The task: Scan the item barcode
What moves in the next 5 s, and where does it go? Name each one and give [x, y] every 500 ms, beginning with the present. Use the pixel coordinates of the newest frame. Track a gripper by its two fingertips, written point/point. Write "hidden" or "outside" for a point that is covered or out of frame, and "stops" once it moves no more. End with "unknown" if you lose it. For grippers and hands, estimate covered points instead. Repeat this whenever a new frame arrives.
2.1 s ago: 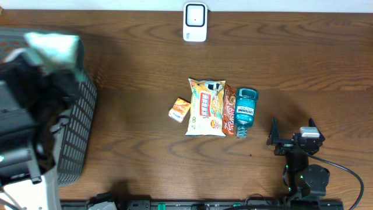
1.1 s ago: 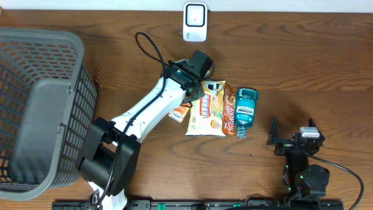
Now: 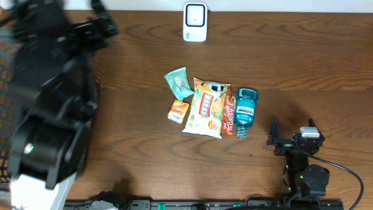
robot's left gripper: [30, 2]/outside outside/[51, 59] outside/[51, 146] outside outside [61, 134]/[100, 131] [88, 121]/[121, 120] [106, 122]/[135, 124] [109, 126]/[137, 127] stops
robot's right gripper: [275, 118]/[308, 119] [275, 118]/[308, 119] [275, 118]/[308, 119] [275, 118]/[307, 119] [259, 121]/[274, 121] [252, 126]/[271, 120] [260, 89]/[286, 91] [242, 89]/[268, 90] [240, 88]/[267, 86] [237, 88]/[264, 86] [218, 96]/[245, 91]

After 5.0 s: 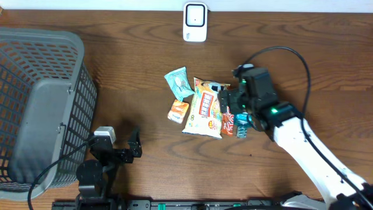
teal wipes packet: [179, 83] [179, 83] [179, 83] [179, 83] [179, 83] [179, 83] [176, 84] [169, 84] stops
small orange packet: [178, 111] [178, 111] [178, 111] [178, 111] [178, 111] [178, 111] [174, 112] [166, 113] [162, 113] stops
yellow snack bag: [207, 109] [207, 109] [207, 109] [207, 109] [207, 109] [207, 109] [201, 110] [189, 114] [185, 115] stops
red candy bar: [229, 111] [229, 111] [229, 111] [229, 111] [229, 111] [229, 111] [222, 117] [208, 128] stops
blue mouthwash bottle: [245, 111] [245, 111] [245, 111] [245, 111] [245, 111] [245, 111] [235, 114] [219, 120] [220, 116] [230, 106] [228, 109]
robot's right gripper: [219, 96]/[246, 91] [216, 98]/[243, 93] [219, 106]/[246, 101] [222, 102]/[248, 103] [231, 103]/[255, 106] [235, 107]/[254, 109] [236, 109]/[246, 109] [209, 123]/[214, 122] [211, 120]/[215, 119] [222, 106]/[231, 103] [223, 107]/[227, 106]

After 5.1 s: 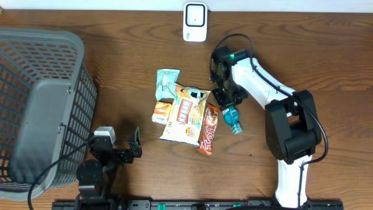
teal wipes packet: [167, 84] [167, 84] [163, 84] [155, 85] stops
small orange packet: [162, 113] [162, 113] [161, 113] [156, 114] stops
yellow snack bag: [186, 115] [186, 115] [185, 114] [180, 114] stops
blue mouthwash bottle: [228, 110] [228, 110] [221, 106] [212, 107] [212, 110] [216, 115] [219, 117] [219, 113] [218, 107] [216, 101] [214, 113]
robot's right gripper: [223, 109]/[228, 107] [221, 110]/[229, 107] [217, 99]/[218, 99] [207, 100]/[210, 99] [210, 99]/[212, 99] [214, 110]/[215, 110] [217, 111]/[218, 110] [216, 113]/[217, 112] [212, 96]/[214, 95] [211, 93]/[213, 92] [207, 107]/[208, 107]

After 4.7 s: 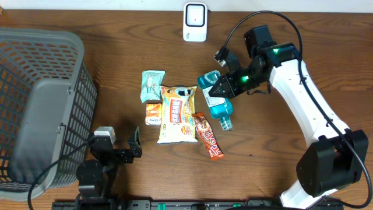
blue mouthwash bottle: [215, 98] [213, 124] [214, 118] [214, 113] [213, 101] [206, 69] [204, 47] [205, 12] [206, 10] hidden [279, 76]
robot's right gripper: [211, 93]/[214, 92] [209, 118]/[210, 118] [210, 122]/[211, 122] [212, 123]/[214, 122] [208, 94]/[211, 92] [204, 54]/[208, 52] [205, 36]/[208, 33] [201, 2]/outside [199, 9]/[200, 6] [232, 32]/[235, 29] [282, 56]/[287, 55]

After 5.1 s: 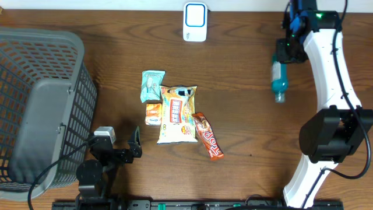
blue mouthwash bottle: [279, 76] [302, 71] [300, 72] [296, 74] [310, 80] [335, 90] [349, 97] [352, 98] [353, 99] [353, 100] hidden
robot's right gripper: [287, 59]/[290, 59] [287, 63]/[287, 63] [284, 67]/[305, 69] [283, 66]/[310, 71] [314, 72]/[325, 77] [342, 91]/[360, 98] [319, 81]/[345, 92] [317, 77]/[341, 88] [324, 77]/[327, 79] [339, 106]/[342, 108] [321, 79]/[337, 93]

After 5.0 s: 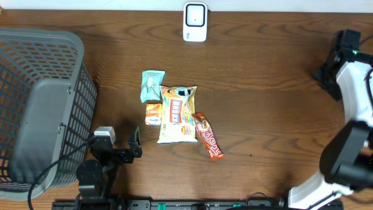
red candy bar: [207, 136] [207, 136] [207, 136] [207, 135] [207, 131] [196, 111] [189, 104] [183, 109] [189, 113] [201, 123] [198, 124]
robot's right gripper: [321, 79]/[337, 93] [226, 98]/[251, 98] [196, 139]/[218, 126] [208, 150]/[220, 140] [216, 148]/[216, 148] [200, 125]/[200, 125] [194, 118]/[194, 118] [187, 125]/[187, 125] [196, 126]/[196, 125] [181, 112]/[201, 94] [191, 126]/[203, 111]

